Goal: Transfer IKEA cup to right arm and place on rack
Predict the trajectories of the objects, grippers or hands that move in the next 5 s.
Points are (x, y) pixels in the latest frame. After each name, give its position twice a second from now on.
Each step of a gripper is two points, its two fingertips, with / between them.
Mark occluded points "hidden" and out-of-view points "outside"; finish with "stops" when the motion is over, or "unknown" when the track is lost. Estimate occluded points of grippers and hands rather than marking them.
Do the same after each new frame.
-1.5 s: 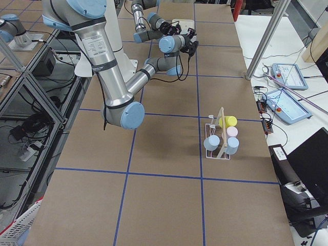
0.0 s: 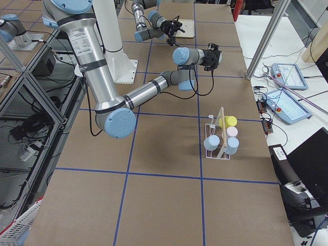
grey cup: (218, 56) (222, 71) (226, 86) (227, 99) (224, 110) (221, 120) (219, 121) (217, 122) (215, 125) (213, 128) (212, 131)
robot's left gripper: (179, 45)/(184, 32) (184, 42)/(190, 34) (188, 40)/(192, 34) (188, 37)/(192, 34) (188, 36)/(192, 33) stops
robot's right gripper: (220, 51)/(218, 62) (226, 73)/(225, 84) (230, 86)/(229, 96) (232, 95)/(233, 106) (230, 109)/(231, 119) (227, 114)/(228, 124) (224, 114)/(226, 124) (223, 116)/(224, 125) (222, 118)/(223, 128) (221, 118)/(222, 130) (218, 112)/(221, 126)

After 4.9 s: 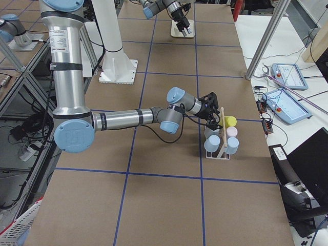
cream cup: (178, 29) (178, 29) (178, 29) (178, 29) (178, 29) (178, 29) (178, 29) (178, 29) (178, 28) (180, 24) (181, 20)
robot's left gripper: (186, 35)/(190, 33) (191, 26)/(195, 25) (193, 16)/(196, 18) (188, 12)/(188, 16) (183, 13)/(184, 18) (182, 18)/(183, 23) (181, 21)/(181, 25) (178, 22)/(179, 27) (178, 24)/(178, 28) (178, 26)/(178, 26) (180, 17)/(180, 17)
robot's right gripper: (219, 114)/(221, 127) (215, 98)/(218, 112) (210, 80)/(211, 95) (200, 65)/(199, 79) (192, 62)/(191, 75) (191, 61)/(190, 75) stops

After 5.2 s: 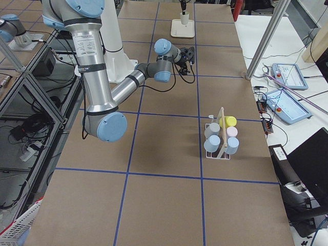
cream cup: (184, 18) (193, 17) (201, 17) (200, 22) (195, 26) (190, 29) (187, 33) (186, 35) (185, 36) stops
robot's left gripper: (184, 14)/(184, 14) (195, 12)/(195, 12) (199, 15)/(199, 15) (196, 22)/(197, 22) (189, 29)/(189, 28) (183, 31)/(183, 31) (181, 34)/(181, 34) (180, 36)/(180, 36) (178, 39)/(178, 38) stops
robot's right gripper: (189, 58)/(189, 72) (189, 52)/(187, 66) (188, 48)/(185, 62) (187, 45)/(183, 59) (187, 38)/(183, 52) (188, 31)/(184, 45) stops

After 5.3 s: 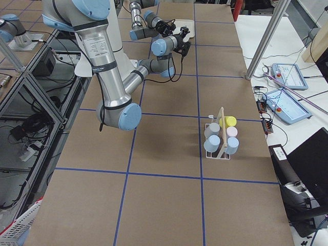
cream cup: (184, 37) (186, 37) (197, 41) (211, 49) (224, 64) (228, 84) (222, 103) (215, 110) (212, 115) (212, 119) (212, 120)
robot's left gripper: (177, 40)/(178, 39) (173, 44)/(180, 33) (173, 44)/(180, 32) (175, 44)/(180, 31) (181, 48)/(185, 38) (184, 50)/(188, 45) (185, 46)/(189, 44) (184, 46)/(188, 44) (184, 46)/(188, 43) (184, 46)/(188, 43) (186, 44)/(190, 42)
robot's right gripper: (189, 31)/(184, 42) (189, 32)/(186, 41) (200, 35)/(196, 45) (218, 45)/(215, 56) (231, 58)/(229, 69) (234, 81)/(234, 92) (229, 98)/(229, 107) (220, 103)/(220, 113) (218, 107)/(218, 116) (215, 103)/(216, 116) (214, 103)/(216, 116)

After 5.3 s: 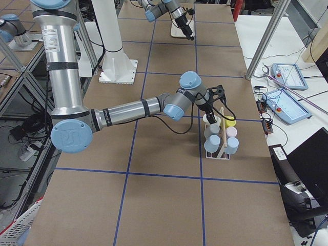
robot's left gripper: (190, 39)/(193, 39) (195, 25)/(196, 30) (195, 12)/(194, 17) (191, 0)/(189, 5) outside outside stops
robot's right gripper: (211, 108)/(215, 122) (204, 121)/(208, 137) (195, 135)/(199, 151) (184, 146)/(189, 163) (178, 152)/(182, 170) (177, 154)/(179, 172) (178, 154)/(179, 172) (176, 156)/(177, 174) (172, 161)/(173, 180) (174, 163)/(174, 182) (174, 163)/(175, 182)

